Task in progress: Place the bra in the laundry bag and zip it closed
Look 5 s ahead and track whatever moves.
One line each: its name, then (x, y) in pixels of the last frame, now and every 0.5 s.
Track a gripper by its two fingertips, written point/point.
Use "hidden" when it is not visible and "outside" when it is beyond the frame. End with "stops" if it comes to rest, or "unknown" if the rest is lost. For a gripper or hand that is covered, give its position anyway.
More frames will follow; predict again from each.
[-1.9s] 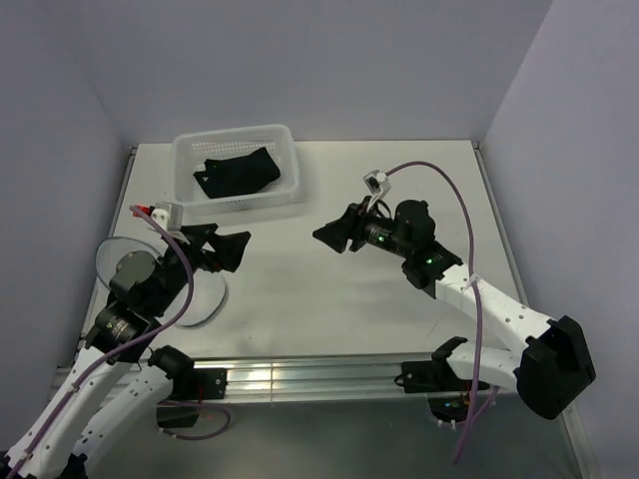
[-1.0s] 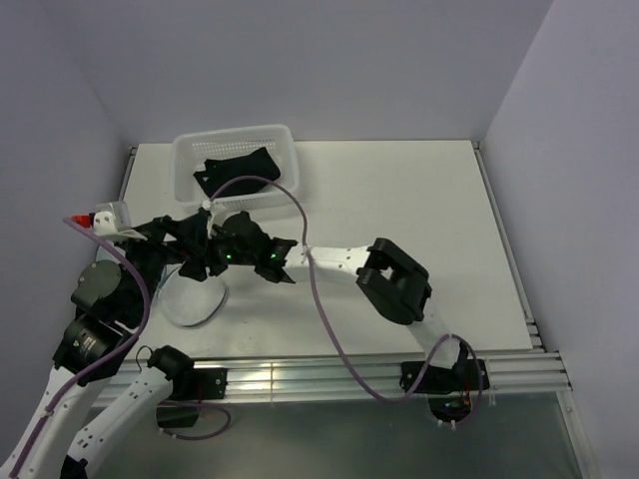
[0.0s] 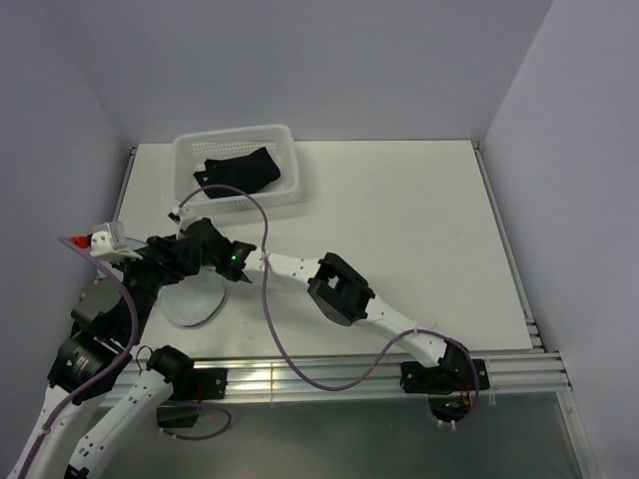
black bra: (239, 175) (239, 175) (239, 175) (239, 175) (239, 175) (239, 175) (239, 175) (235, 169) (231, 163) (250, 143) (315, 181)
white mesh laundry bag: (159, 283) (191, 275) (230, 269) (240, 273) stops
robot's left gripper: (168, 240)/(199, 232) (175, 239)/(203, 233) (194, 231)/(218, 227) (199, 232)/(221, 227) (209, 211)/(232, 204) (228, 155)/(258, 144) (233, 181)/(262, 174) (236, 178)/(254, 174) (243, 167)/(243, 167) (261, 114)/(261, 114) (364, 148)/(364, 148)
robot's right gripper: (153, 273)/(164, 268) (177, 280)/(177, 280) (228, 255)/(228, 255) (247, 245)/(266, 236) (251, 177)/(264, 175) (306, 165)/(321, 164) (316, 175)/(333, 173) (310, 185)/(326, 181) (308, 187)/(323, 183) (311, 183)/(330, 180) (389, 189)/(415, 187)

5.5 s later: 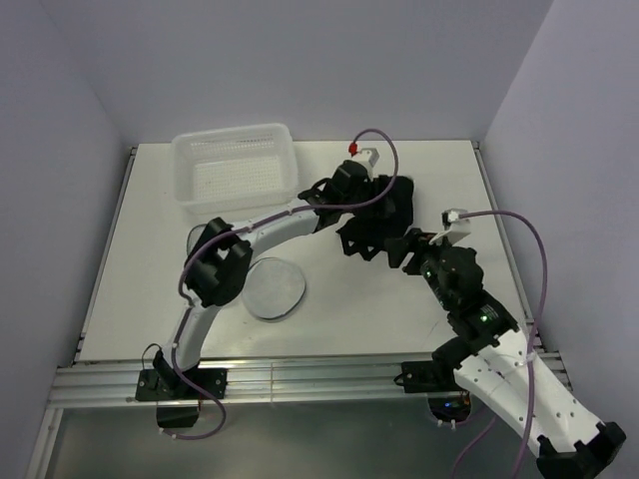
black bra: (377, 219) (379, 213) (380, 209) (380, 208) (370, 241) (394, 282) (394, 265) (370, 238) (362, 231) stops
robot's left gripper: (371, 205)/(393, 208) (320, 165)/(353, 165) (273, 224)/(303, 225) (246, 225)/(276, 225) (249, 220)/(279, 222) (261, 214)/(290, 218) (275, 224)/(302, 227) (300, 236)/(328, 239) (316, 227)/(339, 228) (309, 223)/(327, 222) (308, 229)/(326, 228)
robot's right gripper: (386, 239)/(409, 241) (360, 266)/(380, 267) (334, 261)/(360, 255) (350, 258)/(355, 256) (366, 240)/(366, 240) (419, 212)/(419, 212) (390, 213)/(390, 213) (359, 157)/(371, 154) (370, 155)/(375, 155) (352, 188)/(363, 187) (347, 177)/(356, 176)

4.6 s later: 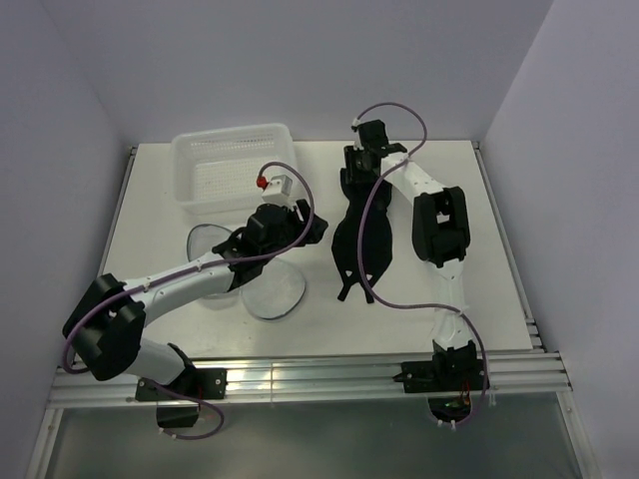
black bra: (362, 231) (362, 231) (362, 231) (362, 222) (364, 228) (364, 235) (362, 246) (361, 251) stops
robot's left gripper: (308, 225)/(326, 223) (309, 229)/(326, 228) (311, 235)/(330, 234) (323, 238)/(334, 237) (348, 243)/(348, 243) (353, 227)/(353, 227) (353, 221)/(353, 221) (328, 227)/(343, 220) (323, 237)/(346, 231) (323, 244)/(346, 240) (324, 236)/(346, 231)
robot's right gripper: (347, 182)/(359, 181) (347, 180)/(356, 179) (351, 185)/(351, 185) (357, 142)/(357, 142) (365, 160)/(365, 160) (373, 178)/(373, 178) (369, 237)/(369, 237) (362, 262)/(362, 262) (345, 280)/(365, 280) (376, 233)/(399, 241) (371, 229)/(387, 241)

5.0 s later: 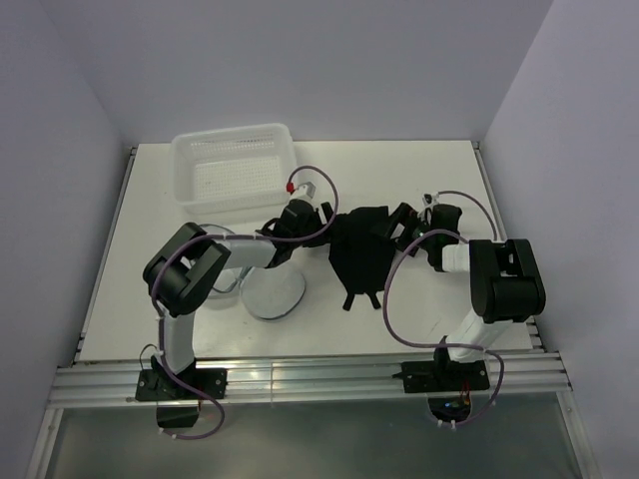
black bra: (361, 251) (360, 247) (360, 229) (349, 218) (341, 228) (342, 229) (344, 223) (336, 206) (310, 208) (274, 218) (280, 242)
white mesh laundry bag: (242, 273) (242, 273) (242, 273) (242, 273) (242, 273) (248, 272) (268, 270) (291, 270) stops
robot's left gripper: (324, 236)/(346, 231) (331, 238)/(343, 236) (317, 214)/(340, 212) (189, 235)/(217, 220) (174, 266)/(199, 250) (198, 255)/(198, 255) (239, 255)/(239, 255) (256, 253)/(256, 253) stops
robot's right gripper: (371, 229)/(387, 241) (356, 225)/(370, 235) (365, 221)/(365, 221) (344, 207)/(344, 207) (347, 218)/(347, 218) (347, 220)/(347, 220) (349, 215)/(349, 215) (341, 199)/(341, 199) (316, 202)/(316, 202) (281, 209)/(281, 209) (283, 247)/(283, 247)

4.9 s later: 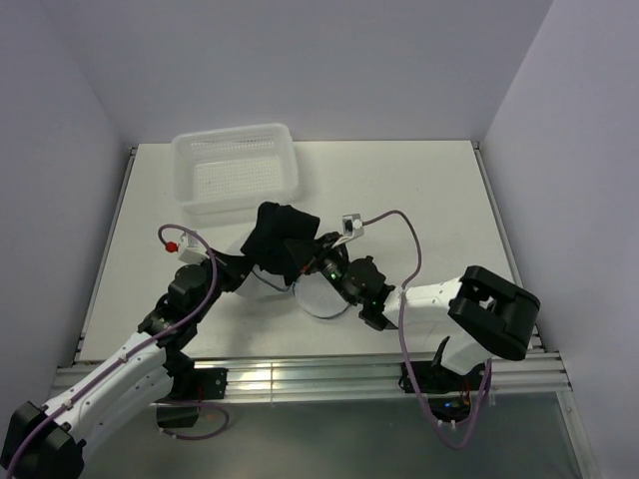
black bra: (280, 239) (280, 260) (254, 258) (285, 264) (288, 281) (289, 284) (288, 286) (289, 288) (284, 278) (273, 269) (269, 268)
white mesh laundry bag: (290, 271) (286, 275) (268, 268) (295, 274) (293, 292) (287, 297) (287, 298) (308, 298) (302, 285) (293, 275) (290, 274)
robot's left gripper: (254, 257)/(254, 257) (254, 259)/(254, 259) (262, 256)/(262, 256) (294, 250)/(294, 250) (273, 280)/(284, 281) (247, 258)/(265, 253) (257, 259)/(257, 259) (280, 242)/(280, 242) (276, 254)/(276, 254) (266, 243)/(266, 243) (264, 242)/(264, 242)
robot's right gripper: (286, 239)/(286, 239) (286, 259)/(286, 259) (249, 257)/(249, 257) (291, 254)/(291, 254) (286, 284)/(286, 284) (285, 287)/(285, 287) (285, 291)/(285, 291) (280, 293)/(280, 293) (273, 276)/(284, 274) (282, 270)/(308, 263) (342, 304)/(367, 306)

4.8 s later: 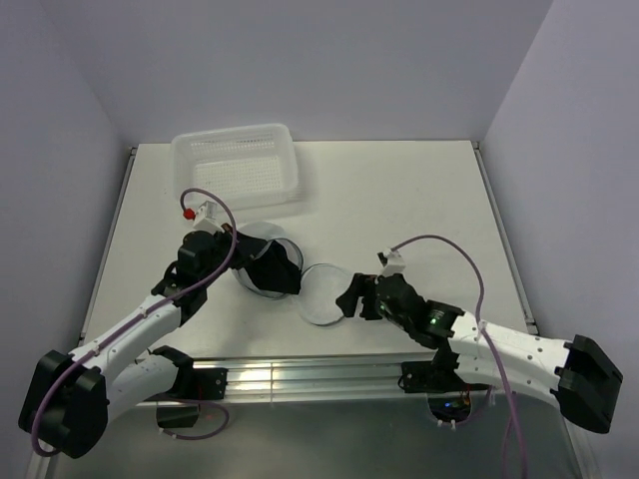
black bra: (271, 268) (267, 268) (279, 246) (282, 256) (301, 257) (311, 254) (301, 270) (292, 276) stops
white mesh laundry bag: (292, 273) (288, 274) (298, 245) (300, 250) (311, 243) (314, 252) (301, 271) (290, 278) (284, 280) stops
robot's left gripper: (264, 241)/(264, 241) (264, 242)/(264, 242) (250, 229)/(250, 229) (243, 235)/(243, 235) (280, 271)/(280, 271) (299, 272)/(299, 272) (276, 276)/(279, 274) (252, 288)/(265, 277) (236, 296)/(248, 287) (229, 280)/(247, 270) (249, 272)/(263, 268)
robot's right gripper: (337, 300)/(361, 300) (341, 306)/(354, 308) (344, 249)/(344, 249) (361, 229)/(361, 229) (359, 202)/(359, 202) (335, 214)/(335, 214) (309, 278)/(309, 278) (287, 319)/(305, 290) (294, 255)/(313, 242) (300, 255)/(312, 249) (321, 285)/(321, 285)

